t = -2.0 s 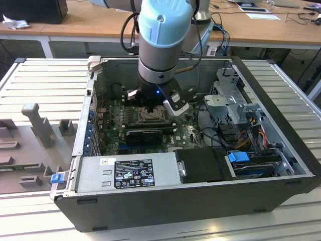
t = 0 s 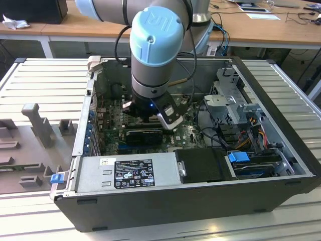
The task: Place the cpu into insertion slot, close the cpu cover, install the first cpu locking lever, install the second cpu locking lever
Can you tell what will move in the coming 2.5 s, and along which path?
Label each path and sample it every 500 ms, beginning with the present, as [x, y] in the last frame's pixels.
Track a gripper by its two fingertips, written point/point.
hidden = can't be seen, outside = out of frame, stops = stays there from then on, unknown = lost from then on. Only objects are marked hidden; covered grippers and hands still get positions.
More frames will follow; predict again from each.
gripper: [145, 120]/[145, 120] [138, 122]/[138, 122] [138, 123]/[138, 123] [138, 123]/[138, 123] [137, 122]/[137, 123] [137, 120]/[137, 120]

